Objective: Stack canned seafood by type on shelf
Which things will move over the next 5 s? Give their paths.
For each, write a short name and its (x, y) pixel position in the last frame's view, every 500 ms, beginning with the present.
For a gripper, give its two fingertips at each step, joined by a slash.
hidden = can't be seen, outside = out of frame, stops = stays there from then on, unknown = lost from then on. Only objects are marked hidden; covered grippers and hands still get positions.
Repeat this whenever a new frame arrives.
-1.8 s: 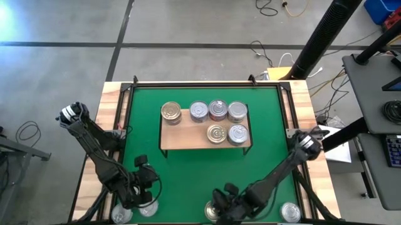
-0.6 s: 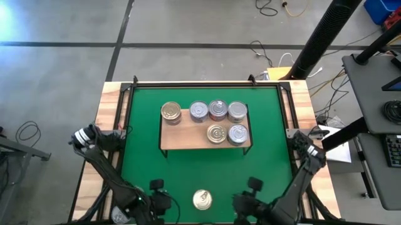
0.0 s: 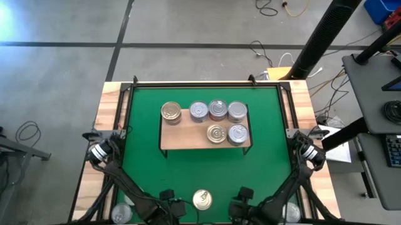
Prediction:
gold-lidded can: (202, 199) (202, 199) (201, 200) (200, 200) (199, 200) (200, 200) (200, 200) (202, 188) (206, 173) (210, 155) (216, 135)
robot's left gripper: (178, 212)/(179, 219) (178, 202)/(179, 209) (191, 192)/(193, 198) (193, 186)/(195, 192) (193, 187)/(194, 192) (195, 188)/(196, 192) (196, 188)/(197, 191) (193, 185)/(194, 188) (183, 176)/(184, 180) (194, 161)/(194, 165) (204, 137)/(204, 142)
robot's right gripper: (230, 219)/(234, 201) (212, 210)/(213, 191) (202, 209)/(201, 191) (197, 205)/(198, 187) (195, 203)/(196, 185) (195, 202)/(197, 185) (195, 201)/(197, 185) (199, 200)/(200, 183) (202, 197)/(203, 178) (206, 156)/(211, 139) (213, 136)/(220, 120)

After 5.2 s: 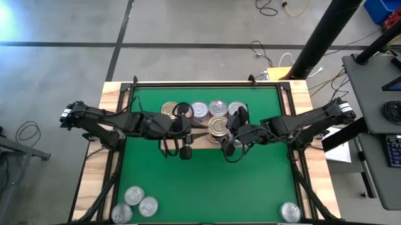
robot's left gripper: (208, 128)/(208, 133) (215, 125)/(216, 129) (218, 124)/(218, 128) (218, 124)/(219, 128) (217, 127)/(218, 131) stops
robot's right gripper: (213, 136)/(220, 120) (214, 137)/(221, 122) (212, 136)/(220, 121) (210, 139)/(217, 124) (208, 140)/(215, 124) (209, 143)/(215, 127) (212, 145)/(216, 129) (213, 146)/(217, 130) (216, 148)/(219, 131) (218, 147)/(220, 130) (221, 143)/(223, 125)

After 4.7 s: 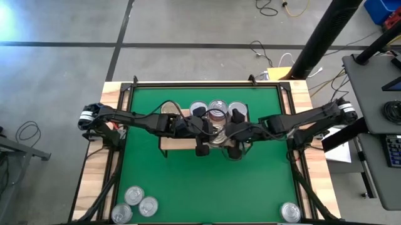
silver can: (148, 206) (148, 206) (148, 206) (148, 206) (148, 206) hidden hidden hidden (173, 191) (180, 191) (192, 193)
robot's left gripper: (216, 130)/(217, 134) (217, 130)/(218, 133) (219, 123)/(220, 127) (225, 124)/(226, 128) (200, 165)/(200, 169) (157, 203)/(158, 207) (143, 207)/(144, 211) (154, 213)/(155, 217) (175, 198)/(176, 202) (162, 184)/(162, 187) (188, 202)/(188, 206)
robot's right gripper: (219, 146)/(221, 129) (223, 140)/(226, 122) (225, 140)/(227, 124) (227, 140)/(229, 124) (235, 164)/(232, 146) (237, 197)/(234, 180) (233, 224)/(230, 205) outside/(230, 210) outside/(230, 209) outside/(231, 209) (232, 223)/(231, 202)

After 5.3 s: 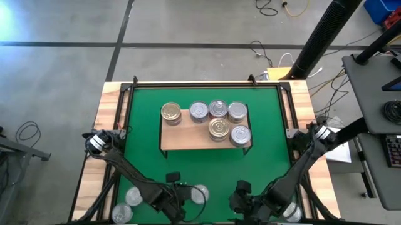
silver can: (199, 194) (199, 194) (199, 194) (202, 196) (206, 199) (210, 201) (212, 202) (211, 202) (211, 202) (211, 202) (209, 199)
robot's left gripper: (185, 192)/(185, 196) (185, 189)/(185, 194) (187, 186)/(186, 201) (193, 184)/(193, 200) (205, 189)/(204, 205) (208, 193)/(207, 209) (206, 194)/(206, 211) (208, 193)/(207, 210) (211, 191)/(210, 208) stops
robot's right gripper: (229, 221)/(230, 201) (217, 213)/(221, 197) (212, 203)/(214, 186) (212, 196)/(211, 180) (212, 192)/(210, 177) (213, 192)/(212, 176) (228, 200)/(224, 184) (219, 203)/(217, 187) (218, 202)/(216, 186) (217, 203)/(215, 187) (215, 202)/(213, 186)

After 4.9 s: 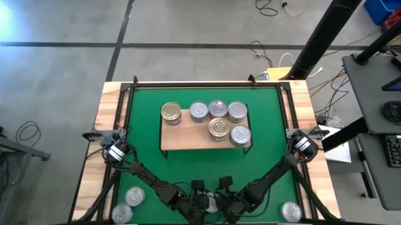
silver can: (211, 202) (203, 190) (196, 178) (191, 166) (190, 155) (189, 143) (189, 137) (189, 137) (190, 138) (195, 134) (197, 133)
robot's left gripper: (212, 192)/(212, 211) (211, 191)/(213, 208) (199, 184)/(203, 202) (187, 157)/(198, 172) (190, 138)/(202, 152) (183, 138)/(196, 151) (185, 133)/(196, 147) (184, 134)/(195, 148) (179, 132)/(190, 146) (166, 155)/(173, 174) (142, 176)/(150, 192)
robot's right gripper: (215, 203)/(213, 187) (215, 202)/(213, 186) (217, 201)/(214, 183) (206, 178)/(206, 155) (200, 152)/(202, 133) (194, 149)/(194, 145) (187, 137)/(187, 137) (188, 136)/(188, 136) (193, 137)/(193, 137) (192, 128)/(192, 128) (219, 155)/(219, 155)

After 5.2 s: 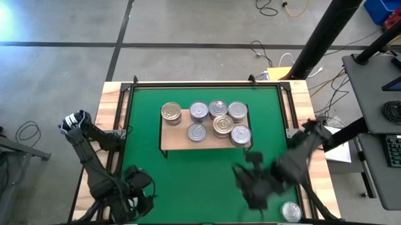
silver can: (291, 212) hidden hidden hidden hidden (266, 206) (231, 203) (214, 198) (196, 189) stops
robot's left gripper: (148, 180)/(156, 196) (168, 178)/(173, 195) (164, 175)/(170, 191) (163, 176)/(169, 192) (164, 184)/(169, 200) (170, 189)/(175, 206) (183, 191)/(187, 208) (190, 202)/(193, 219) (184, 201)/(187, 218) (182, 190)/(183, 206) (184, 188)/(185, 204)
robot's right gripper: (243, 179)/(243, 179) (296, 207)/(296, 207) (299, 205)/(299, 205) (270, 204)/(270, 204) (279, 205)/(279, 205) (282, 207)/(282, 207) (247, 199)/(247, 199) (231, 208)/(231, 208) (222, 198)/(222, 198) (212, 198)/(213, 194) (211, 196)/(210, 185)

